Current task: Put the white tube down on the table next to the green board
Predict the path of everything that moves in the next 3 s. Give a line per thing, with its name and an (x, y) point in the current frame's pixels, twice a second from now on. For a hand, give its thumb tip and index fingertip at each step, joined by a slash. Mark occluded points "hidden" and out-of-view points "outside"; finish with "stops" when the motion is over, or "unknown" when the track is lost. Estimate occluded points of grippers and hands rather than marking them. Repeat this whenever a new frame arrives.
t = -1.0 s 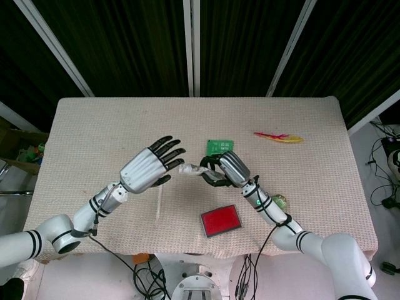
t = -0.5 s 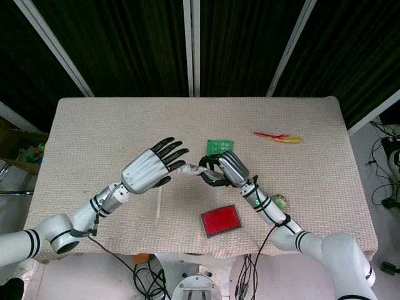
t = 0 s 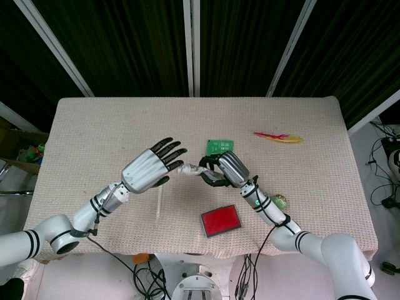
white tube: (199, 171) (199, 169) (199, 166) (201, 166) (205, 168) (207, 171) (208, 173)
left robot hand: (169, 178)/(182, 163) (163, 177)/(174, 163) (163, 180)/(173, 167) (160, 180)/(167, 166) (148, 175)/(155, 161) (138, 173)/(144, 158) (134, 172)/(139, 157)
right robot hand: (202, 174)/(201, 166) (203, 172)/(202, 165) (203, 169)/(201, 162) (204, 169)/(203, 162) (211, 171)/(209, 163) (214, 173)/(210, 160) (216, 176)/(210, 154)

